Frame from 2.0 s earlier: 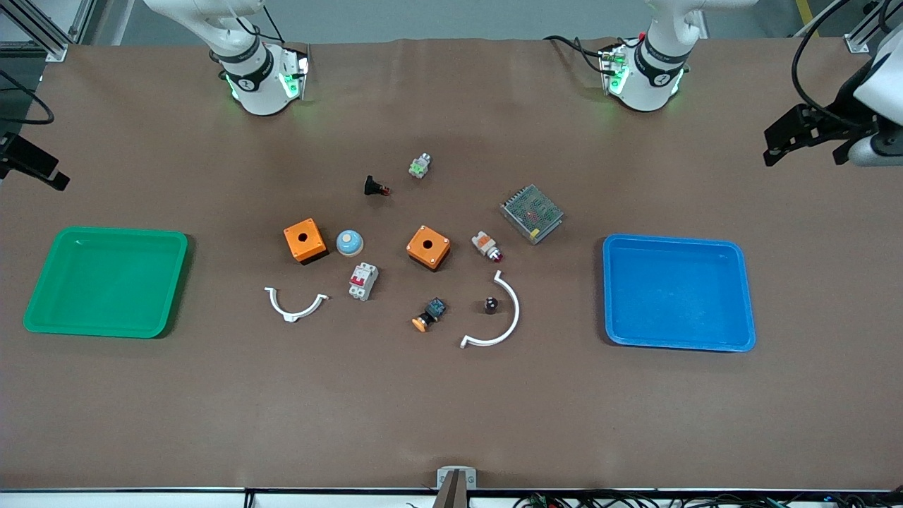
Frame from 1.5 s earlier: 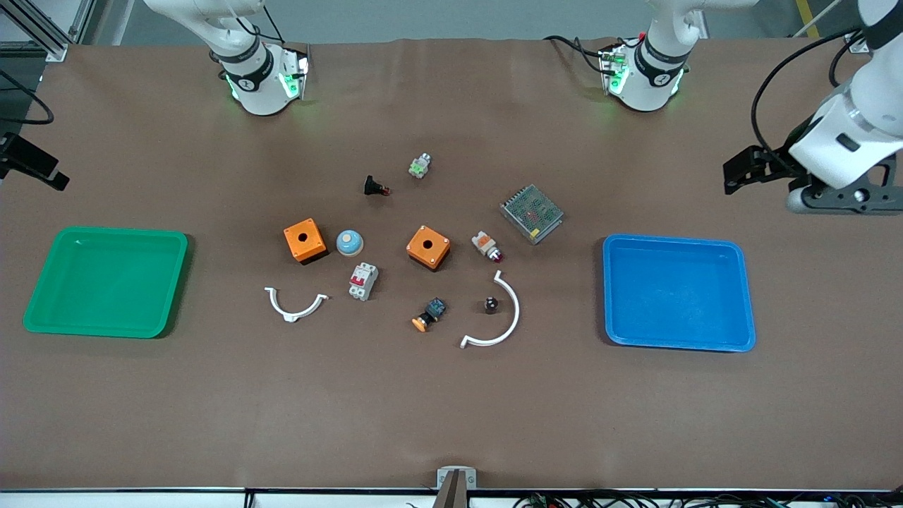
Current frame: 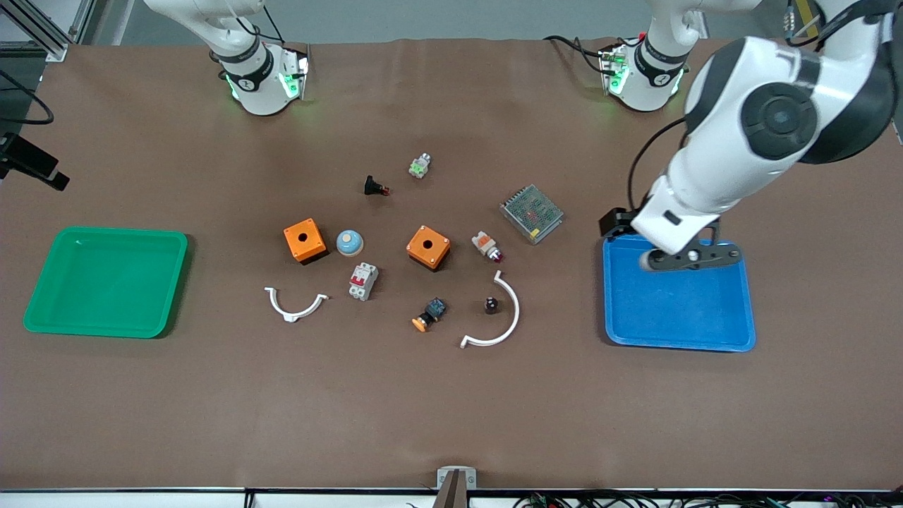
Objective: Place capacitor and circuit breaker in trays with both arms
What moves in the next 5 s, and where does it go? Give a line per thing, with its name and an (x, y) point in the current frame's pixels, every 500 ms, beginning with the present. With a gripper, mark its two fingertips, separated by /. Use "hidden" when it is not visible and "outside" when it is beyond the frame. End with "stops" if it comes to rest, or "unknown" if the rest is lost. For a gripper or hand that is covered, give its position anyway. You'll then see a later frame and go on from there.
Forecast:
robot's left gripper: (609, 238)/(660, 234) (558, 258)/(604, 254) (513, 283)/(554, 276) (493, 286)/(532, 278) (482, 295)/(519, 287) (480, 298)/(513, 293) (476, 303)/(507, 299) (476, 308)/(507, 304) (477, 307)/(502, 304) (482, 307)/(496, 305) (482, 311)/(496, 310)
robot's right gripper: (8, 174)/(64, 185) (8, 174)/(64, 185) (10, 175)/(65, 186) (11, 176)/(67, 186) (41, 183)/(97, 190) (136, 199)/(189, 200) (246, 246)/(292, 255) (319, 268)/(359, 277) (330, 274)/(367, 283) (341, 274)/(377, 282) (345, 276)/(375, 283)

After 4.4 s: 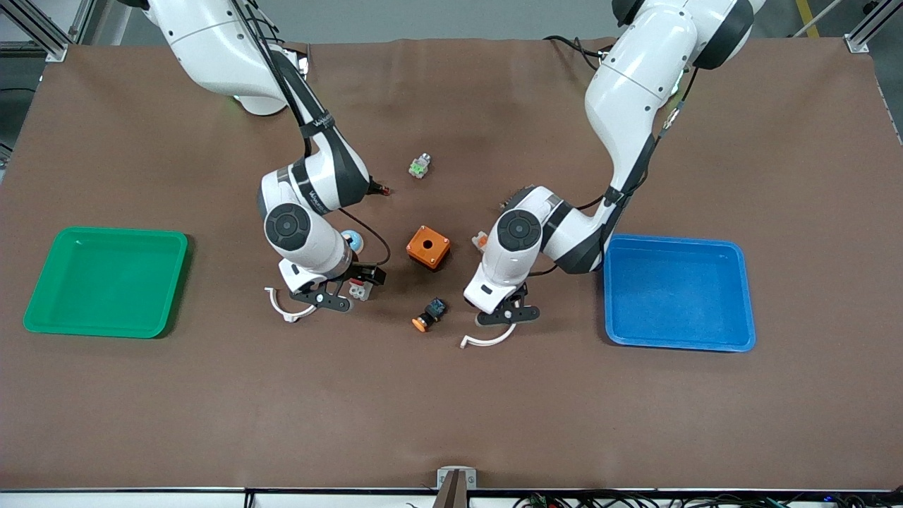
small black capacitor: hidden hidden hidden (655, 332) (657, 328) (662, 320) (665, 313) (652, 307) (650, 297) stops
white and red circuit breaker: (363, 281) (363, 281) (355, 277) (347, 273) (290, 264) (190, 251) (96, 240) (89, 264) (95, 270) (110, 269) (114, 271)
robot's left gripper: (482, 307)/(496, 305) (481, 311)/(495, 309) (524, 319)/(539, 315) (606, 334)/(621, 330) (687, 335)/(702, 331) (674, 324)/(688, 320) (665, 315)/(679, 312) (651, 308)/(664, 305) (650, 299)/(663, 296) (647, 298)/(661, 295) (644, 306)/(680, 296)
robot's right gripper: (340, 273)/(376, 281) (343, 276)/(377, 283) (352, 279)/(369, 283) (349, 275)/(364, 279) (278, 250)/(296, 254) (153, 233)/(172, 234) (73, 242)/(91, 242) (69, 267)/(87, 267) (75, 271)/(93, 270) (94, 269)/(110, 269) (98, 270)/(114, 271)

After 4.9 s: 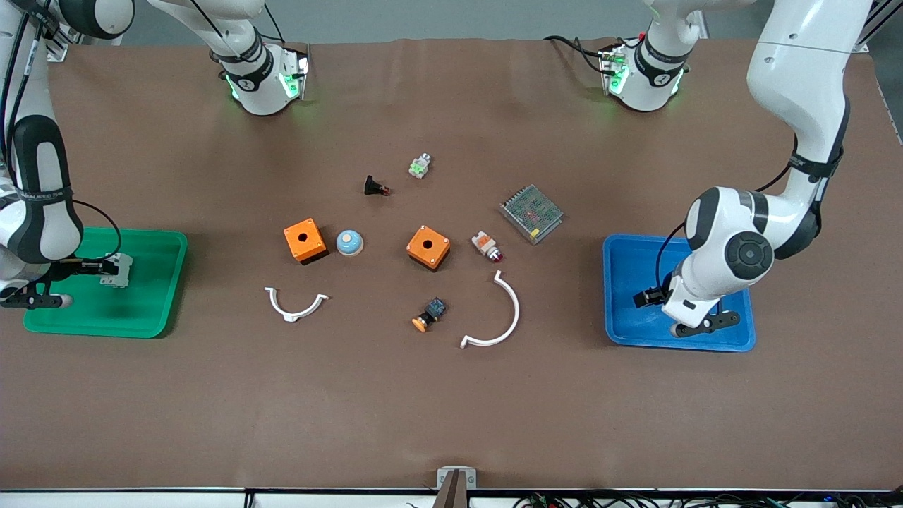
robot's left gripper: (642, 303)/(675, 295) (669, 321)/(710, 310) (702, 330)/(747, 317) (739, 316)/(792, 302) (776, 272)/(832, 255) (778, 204)/(841, 195) (754, 164)/(814, 156) (751, 157)/(810, 150) (741, 158)/(800, 152) (745, 162)/(804, 155) (743, 170)/(801, 164)
robot's right gripper: (98, 270)/(114, 271) (79, 269)/(113, 269) (51, 222)/(89, 227) (77, 186)/(121, 193) (47, 171)/(100, 177) (12, 155)/(68, 161) (33, 178)/(88, 185) (16, 175)/(71, 183) (17, 176)/(73, 183) (13, 180)/(69, 187) outside/(55, 187)

